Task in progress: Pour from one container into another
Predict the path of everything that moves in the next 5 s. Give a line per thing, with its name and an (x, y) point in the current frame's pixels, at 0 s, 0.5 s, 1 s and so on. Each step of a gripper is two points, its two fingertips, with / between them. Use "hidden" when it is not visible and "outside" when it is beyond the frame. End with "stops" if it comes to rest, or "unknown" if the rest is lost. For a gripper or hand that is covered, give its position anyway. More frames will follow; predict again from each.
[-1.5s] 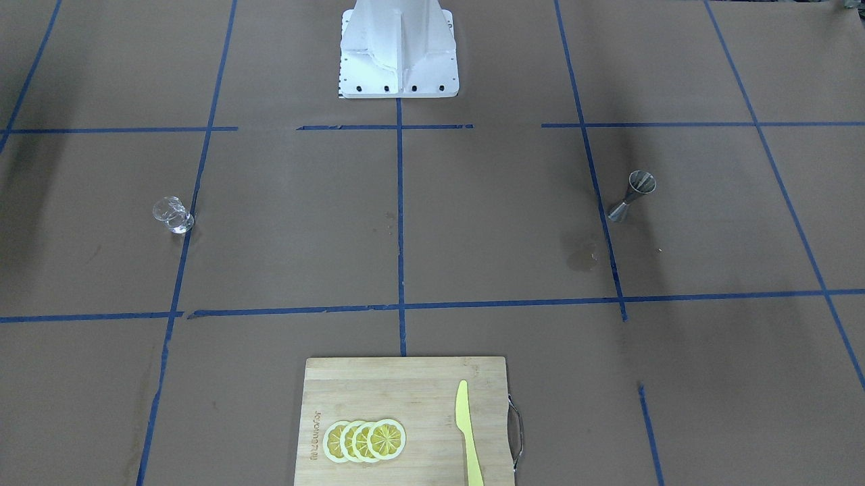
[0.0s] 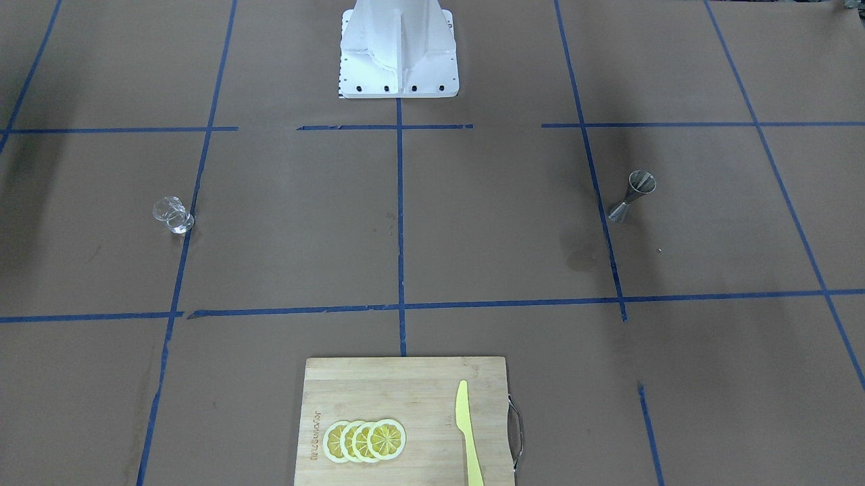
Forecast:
robot's left gripper: outside outside/(861, 169) (809, 196)/(767, 184) (741, 199)/(698, 185) (712, 173)/(665, 163) (688, 165)/(637, 159) (676, 159)/(628, 156) (671, 162)/(626, 159) (662, 174)/(618, 174) (650, 184)/(607, 184) (652, 193)/(608, 194)

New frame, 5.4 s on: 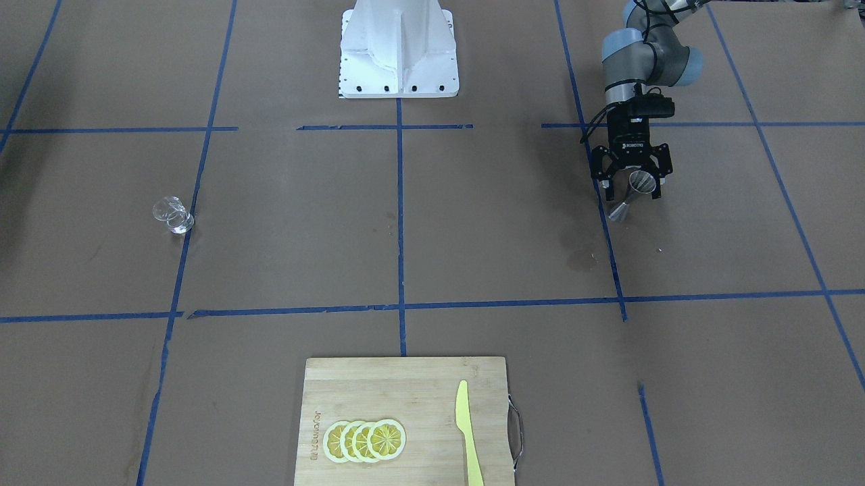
steel jigger: (631, 196) (631, 196) (631, 196) (631, 196) (632, 193) (633, 190) (634, 187) (593, 181) (544, 175) (488, 178) (455, 183)
robot's left gripper: (656, 200)/(613, 202) (653, 207)/(611, 209) (649, 211)/(612, 212) (642, 215)/(619, 216) (638, 215)/(620, 216) (634, 216)/(624, 217) (636, 210)/(625, 210) (619, 205)/(608, 204) (549, 200)/(537, 197) (480, 203)/(469, 198) (443, 211)/(432, 206)
robot's right gripper: outside outside outside outside outside outside outside outside outside outside (40, 191)/outside

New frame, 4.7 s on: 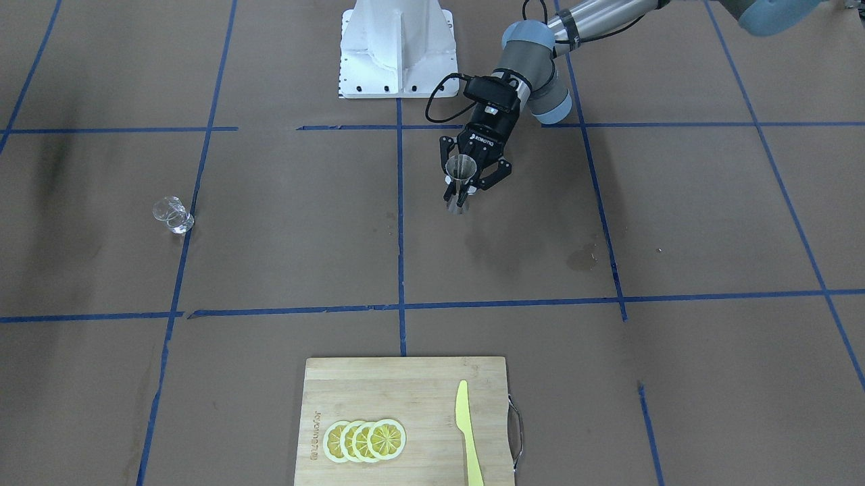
steel jigger: (459, 181) (450, 186) (441, 191) (437, 195) stops
robot's left gripper: (459, 207)/(448, 203) (436, 215)/(426, 210) (434, 218)/(424, 213) stops
robot's right gripper: outside (104, 190)/(54, 215) (173, 170)/(123, 190) (193, 163)/(141, 174) (180, 170)/(129, 175) (184, 180)/(136, 185) (198, 187)/(150, 192) (205, 198)/(157, 201) (205, 210)/(156, 212) (203, 217)/(154, 218) (203, 219)/(154, 220)

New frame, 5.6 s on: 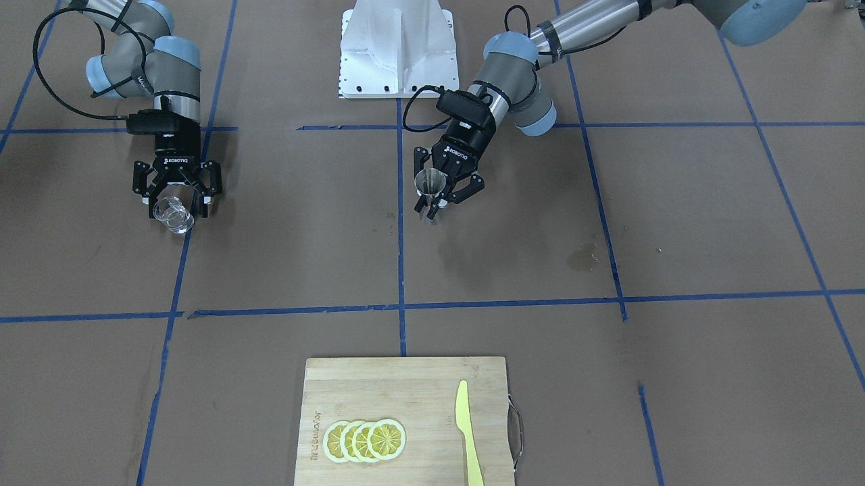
steel jigger: (431, 194) (431, 194) (431, 194) (431, 194) (431, 193) (428, 187) (425, 181) (418, 175) (410, 171) (406, 167) (404, 165)
small clear glass cup: (173, 215) (173, 215) (173, 215) (177, 213) (182, 210) (226, 192) (279, 172) (305, 154) (327, 136) (341, 125) (351, 117)
robot's left gripper: (428, 220)/(418, 215) (428, 220)/(418, 215) (428, 220)/(418, 215) (428, 220)/(418, 214) (428, 219)/(417, 213) (428, 218)/(418, 213) (419, 209)/(409, 203) (406, 196)/(397, 189) (404, 194)/(396, 187) (399, 189)/(392, 183) (398, 187)/(391, 181)
robot's right gripper: (203, 220)/(156, 221) (203, 221)/(156, 222) (201, 223)/(156, 225) (195, 228)/(164, 229) (197, 226)/(171, 227) (240, 203)/(212, 206) (303, 181)/(274, 188) (340, 161)/(310, 168) (356, 142)/(327, 150) (371, 124)/(341, 131) (386, 116)/(356, 124)

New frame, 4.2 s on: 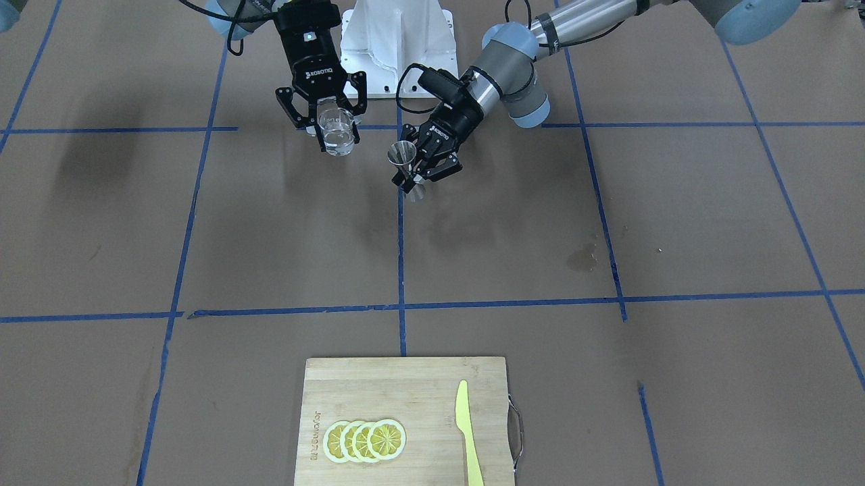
steel jigger: (407, 169) (405, 167) (404, 164) (403, 163) (402, 163) (401, 162) (399, 161) (395, 158) stops
small clear glass cup: (335, 130) (345, 122) (355, 113) (362, 108) (366, 107) (368, 110) (370, 112) (374, 112) (378, 113) (377, 118) (375, 121)
robot's left gripper: (402, 193)/(395, 187) (398, 188)/(391, 181) (398, 187)/(391, 181) (398, 187)/(391, 181) (397, 186)/(389, 180) (396, 186)/(389, 180) (394, 185)/(387, 179) (389, 179)/(382, 173) stops
robot's right gripper: (360, 136)/(331, 144) (375, 121)/(345, 128) (389, 116)/(360, 123) (382, 114)/(353, 117) (382, 117)/(355, 118) (378, 122)/(353, 122) (380, 126)/(356, 125) (383, 125)/(361, 123) (384, 127)/(363, 124) (381, 131)/(362, 128) (375, 134)/(359, 130)

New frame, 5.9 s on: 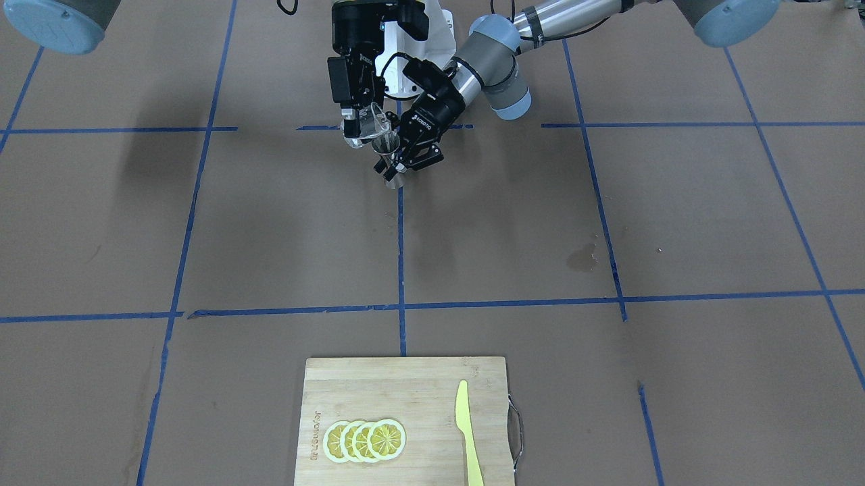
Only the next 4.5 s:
steel jigger: (389, 157) (389, 158) (388, 160) (388, 160) (389, 160) (390, 159) (433, 162) (495, 167) (562, 169) (652, 163)
small clear glass cup: (370, 126) (367, 127) (363, 129) (360, 128) (359, 125) (358, 122) (319, 131) (262, 144) (214, 156) (207, 161)
robot's left gripper: (385, 181)/(377, 175) (385, 183)/(377, 176) (382, 184)/(375, 177) (382, 183)/(374, 177) (381, 182)/(374, 176) (383, 183)/(375, 177) (407, 179)/(398, 173) (459, 185)/(450, 179) (559, 195)/(548, 190) (664, 183)/(653, 180)
robot's right gripper: (367, 135)/(355, 131) (364, 134)/(354, 130) (363, 134)/(355, 130) (362, 135)/(354, 130) (366, 135)/(356, 130) (369, 135)/(350, 132) (353, 137)/(325, 138) (282, 150)/(251, 155) (234, 170)/(205, 178) (228, 175)/(199, 182)

